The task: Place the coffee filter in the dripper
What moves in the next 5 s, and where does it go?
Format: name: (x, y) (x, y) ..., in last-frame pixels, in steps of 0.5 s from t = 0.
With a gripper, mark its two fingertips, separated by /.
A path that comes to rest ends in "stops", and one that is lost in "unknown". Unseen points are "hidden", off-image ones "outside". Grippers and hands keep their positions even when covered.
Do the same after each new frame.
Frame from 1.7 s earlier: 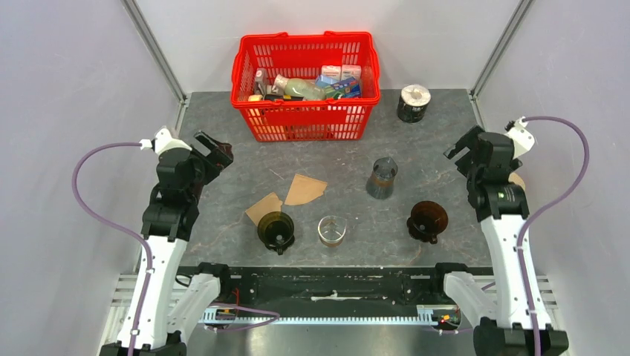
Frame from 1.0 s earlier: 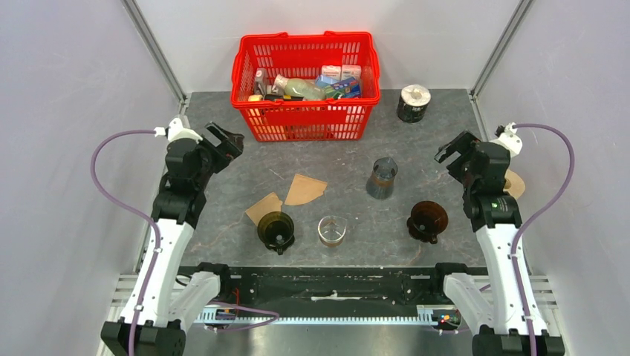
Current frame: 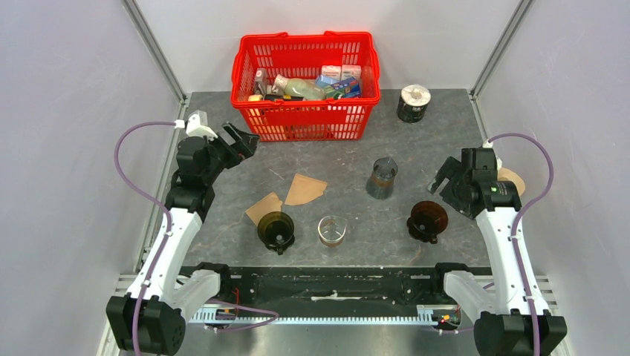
brown coffee dripper: (427, 221) (427, 221) (427, 221) (427, 221) (427, 221) (428, 215) (427, 182) (404, 156) (393, 150) (389, 152) (390, 155)
robot's right gripper: (431, 190)/(457, 207) (426, 191)/(452, 207) (430, 209)/(454, 228) (431, 220)/(450, 237) (434, 223)/(446, 234) (441, 221)/(441, 221) (442, 187)/(443, 187) (418, 158)/(418, 158) (403, 152)/(403, 152) (403, 155)/(404, 155) (403, 158)/(403, 158)

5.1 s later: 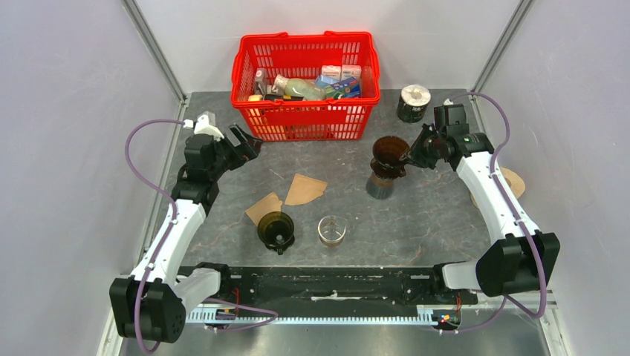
brown paper coffee filter: (305, 190) (305, 190) (305, 190) (305, 190) (305, 190) (305, 190) (305, 190) (304, 191) (305, 191) (309, 183) (313, 169)
robot's left gripper: (240, 151)/(260, 141) (239, 151)/(260, 141) (239, 152)/(260, 141) (243, 153)/(264, 143) (272, 158)/(297, 152) (277, 183)/(302, 181) (283, 188)/(304, 187) (285, 194)/(302, 194) (290, 194)/(300, 194) (298, 189)/(299, 189) (300, 171)/(301, 171)
robot's right gripper: (403, 159)/(404, 160) (403, 160)/(404, 161) (398, 159)/(405, 164) (392, 153)/(414, 167) (408, 140)/(432, 154) (415, 146)/(441, 158) (415, 146)/(442, 158) (415, 147)/(441, 158) (416, 146)/(442, 158) (416, 146)/(442, 157) (403, 144)/(427, 150)

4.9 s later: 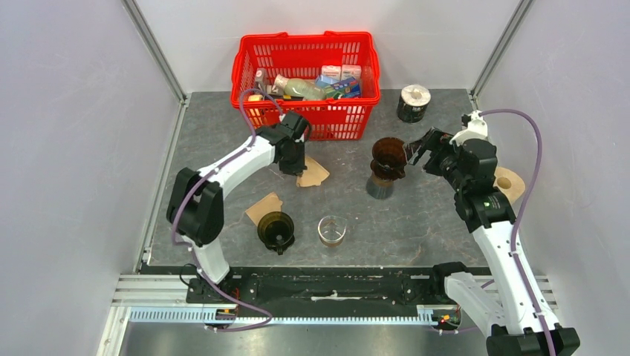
brown paper coffee filter: (312, 172) (317, 144) (322, 133) (328, 134) (329, 131) (338, 140) (344, 159) (342, 169) (340, 169) (338, 165) (335, 162)
robot's left gripper: (300, 174)/(301, 174) (307, 142)/(307, 142) (312, 143)/(314, 142) (319, 140)/(321, 139) (320, 139)/(323, 138) (305, 144)/(325, 142) (319, 148)/(332, 164) (328, 162)/(333, 177) (334, 172)/(334, 172) (329, 162)/(329, 162) (327, 162)/(327, 162)
robot's right gripper: (406, 145)/(430, 152) (378, 140)/(394, 140) (338, 150)/(351, 149) (327, 140)/(339, 137) (326, 131)/(327, 131) (340, 135)/(340, 135) (346, 160)/(346, 160) (342, 170)/(342, 170) (339, 165)/(339, 165) (337, 167)/(351, 149) (344, 151)/(364, 141)

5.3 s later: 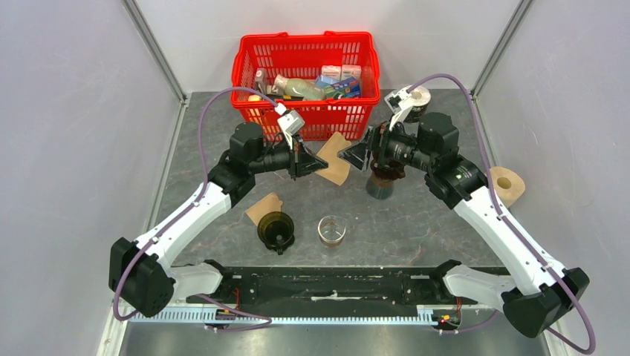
robot's right gripper: (340, 152)/(358, 142) (335, 156)/(351, 144) (335, 152)/(352, 141) (336, 156)/(352, 144) (337, 151)/(356, 141) (331, 155)/(347, 145) (332, 156)/(347, 146) (331, 159)/(346, 148) (329, 164)/(342, 153) (333, 172)/(345, 160) (333, 174)/(344, 161)

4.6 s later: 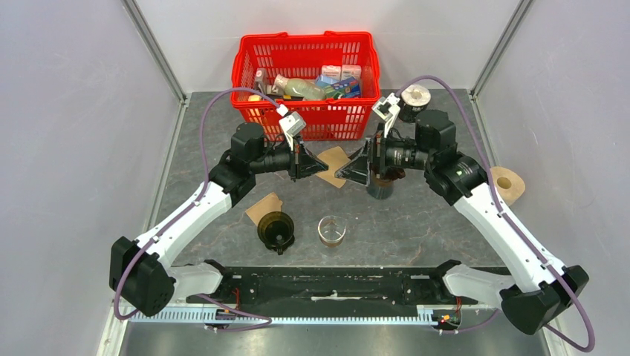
robot's right gripper: (336, 173)/(348, 159) (331, 175)/(341, 163) (336, 167)/(350, 155) (341, 159)/(359, 147) (334, 159)/(351, 148) (335, 160)/(350, 149) (335, 161)/(350, 149) (337, 162)/(352, 151) (335, 166)/(349, 154) (333, 160)/(347, 146) (331, 166)/(343, 152)

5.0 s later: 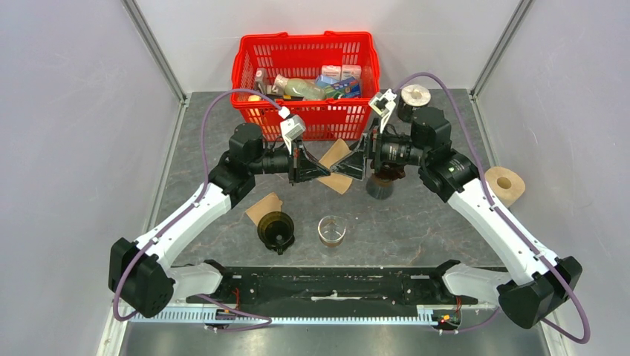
brown paper coffee filter: (337, 167) (337, 165) (337, 162) (337, 159) (344, 171) (348, 169) (350, 162) stops
robot's left gripper: (330, 172)/(330, 172) (330, 171)/(330, 171) (331, 165)/(331, 165) (332, 160)/(332, 160) (312, 147)/(326, 159) (322, 137)/(336, 146) (333, 154)/(348, 165) (329, 154)/(348, 165) (333, 161)/(348, 171) (329, 150)/(345, 157) (341, 160)/(341, 160)
robot's right gripper: (331, 167)/(342, 153) (331, 178)/(339, 167) (330, 172)/(334, 166) (335, 163)/(335, 163) (351, 172)/(351, 172) (353, 165)/(353, 165) stops

